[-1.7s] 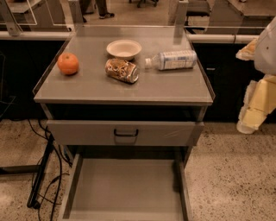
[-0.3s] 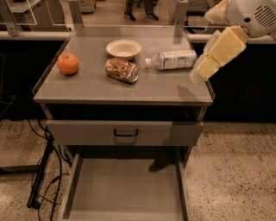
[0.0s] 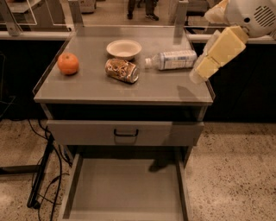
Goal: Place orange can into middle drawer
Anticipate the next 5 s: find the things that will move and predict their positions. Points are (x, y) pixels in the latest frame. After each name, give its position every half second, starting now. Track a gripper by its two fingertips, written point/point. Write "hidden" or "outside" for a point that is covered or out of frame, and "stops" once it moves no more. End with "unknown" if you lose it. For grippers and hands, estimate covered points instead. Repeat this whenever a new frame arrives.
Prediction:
robot gripper: (194, 80)/(206, 16) (173, 78)/(188, 18) (155, 74)/(172, 19) (143, 71)/(162, 22) (138, 75)/(159, 30) (133, 74)/(153, 31) (125, 78)/(142, 38) (119, 82)/(135, 43) (115, 86)/(133, 47) (114, 101)/(131, 61) (113, 116)/(130, 76)

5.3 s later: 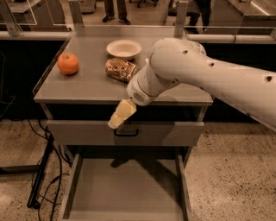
orange can: (122, 71) (122, 71) (122, 71) (122, 71) (122, 71) (122, 71) (122, 71) (122, 70) (123, 67) (126, 66) (128, 64)
robot gripper: (112, 126)/(129, 85) (114, 120)/(129, 80) (117, 104)/(130, 66) (123, 93)/(133, 55) (121, 91)/(131, 54) (118, 88)/(129, 53) (118, 87)/(130, 53) (120, 82)/(129, 56) (122, 75)/(127, 62) (124, 73)/(129, 60) (127, 72)/(132, 58)

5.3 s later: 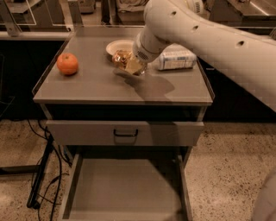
orange can: (129, 63) (134, 62) (140, 72) (146, 83) (152, 95) (161, 110) (166, 117) (154, 126) (145, 139) (143, 150) (143, 160)
robot gripper: (128, 71)/(133, 57) (132, 71)/(138, 56) (139, 82)/(146, 65) (145, 94)/(153, 75) (151, 107)/(160, 85) (159, 123)/(169, 98) (164, 130)/(174, 105) (153, 139)/(162, 116) (144, 151)/(152, 129) (143, 161)/(151, 141) (142, 170)/(150, 151)

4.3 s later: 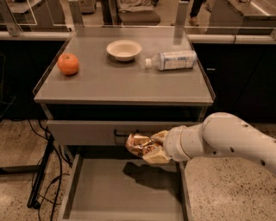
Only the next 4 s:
orange can: (143, 147) (143, 157) (141, 164) (140, 170) (138, 176) (138, 179) (138, 182) (138, 183) (139, 186)
robot gripper: (144, 158)/(151, 138) (142, 167)/(150, 148) (140, 174)/(148, 156) (138, 179)/(146, 163) (136, 185)/(144, 170) (136, 187)/(144, 173) (137, 190)/(144, 176) (136, 191)/(145, 175) (136, 193)/(146, 173)

